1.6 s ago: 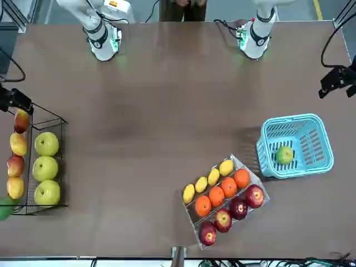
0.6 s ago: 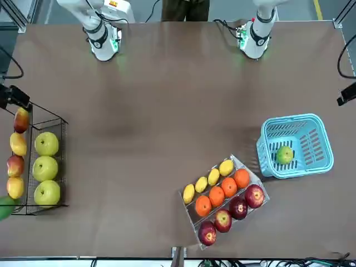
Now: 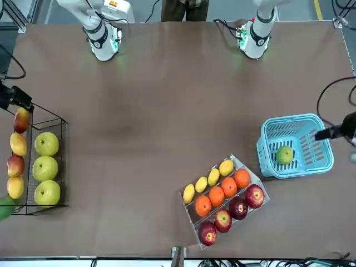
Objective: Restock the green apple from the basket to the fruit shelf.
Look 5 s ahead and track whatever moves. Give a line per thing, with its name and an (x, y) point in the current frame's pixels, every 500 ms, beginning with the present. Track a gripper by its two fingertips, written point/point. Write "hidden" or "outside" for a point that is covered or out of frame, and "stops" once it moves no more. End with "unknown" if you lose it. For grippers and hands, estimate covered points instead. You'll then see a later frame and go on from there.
green apple: (285, 155) (285, 155) (285, 155) (285, 155) (285, 155) (285, 155) (285, 155) (285, 155) (285, 157) (286, 159) (294, 158)
left gripper: (32, 112)/(31, 104) (32, 112)/(31, 104) (33, 112)/(31, 104) (33, 112)/(31, 105) (33, 112)/(31, 104) (33, 112)/(31, 104) (33, 112)/(31, 104) (33, 112)/(31, 104) (34, 112)/(32, 104) (38, 112)/(36, 103) (41, 118)/(39, 108)
right gripper: (316, 140)/(317, 134) (304, 145)/(304, 139) (291, 150)/(292, 144) (284, 154)/(285, 147) (281, 155)/(282, 148) (279, 153)/(281, 148) (278, 154)/(281, 148) (278, 155)/(281, 149) (278, 157)/(281, 150) (279, 158)/(281, 151) (285, 157)/(288, 151)

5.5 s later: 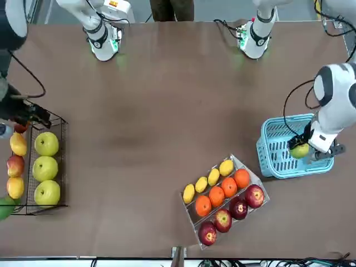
green apple: (299, 149) (310, 135) (288, 132) (243, 131) (202, 126) (166, 122) (150, 121) (144, 125) (140, 125) (140, 126) (137, 123)
left gripper: (49, 127)/(48, 117) (63, 133)/(62, 121) (74, 144)/(73, 127) (81, 166)/(86, 139) (102, 167)/(106, 137) (123, 161)/(125, 131) (131, 150)/(133, 122) (132, 146)/(132, 119) (137, 141)/(133, 115) (139, 139)/(134, 113) (142, 134)/(135, 110)
right gripper: (290, 148)/(293, 141) (300, 136)/(303, 128) (279, 134)/(282, 126) (238, 134)/(241, 126) (196, 128)/(199, 120) (160, 121)/(163, 114) (143, 120)/(146, 114) (138, 123)/(142, 116) (134, 123)/(138, 117) (133, 124)/(137, 118) (131, 121)/(135, 115)

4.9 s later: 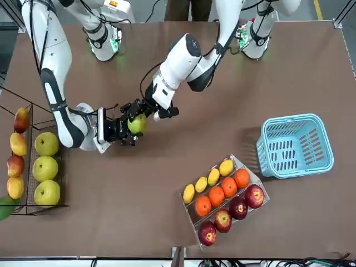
green apple: (137, 123) (137, 121) (136, 117) (121, 130) (107, 141) (90, 149) (74, 150) (60, 146) (45, 134) (21, 126) hidden
left gripper: (142, 135)/(135, 110) (142, 131)/(135, 108) (141, 129)/(138, 105) (127, 143)/(126, 116) (112, 155)/(114, 127) (93, 164)/(99, 136) (76, 163)/(85, 139) (62, 155)/(71, 136) (47, 140)/(56, 124) (24, 132)/(34, 117) outside
right gripper: (131, 121)/(135, 115) (130, 121)/(135, 113) (142, 122)/(142, 113) (180, 127)/(178, 120) (249, 132)/(248, 125) (279, 128)/(279, 120) (294, 120)/(295, 112) (299, 109)/(300, 101) (307, 111)/(307, 102) (309, 123)/(310, 114) (311, 121)/(311, 113)

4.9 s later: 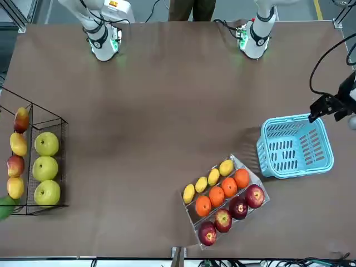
right gripper: (310, 122)/(311, 113) (311, 120)/(312, 111) (317, 120)/(317, 112) (320, 120)/(321, 112) stops

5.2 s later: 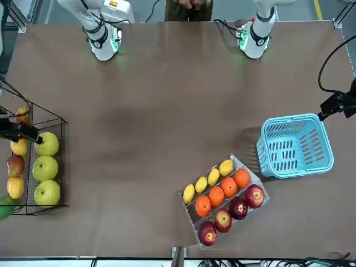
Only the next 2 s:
left gripper: (41, 143)/(38, 135) (45, 108)/(43, 100) (39, 95)/(37, 85) (49, 106)/(47, 96) (55, 112)/(53, 103)

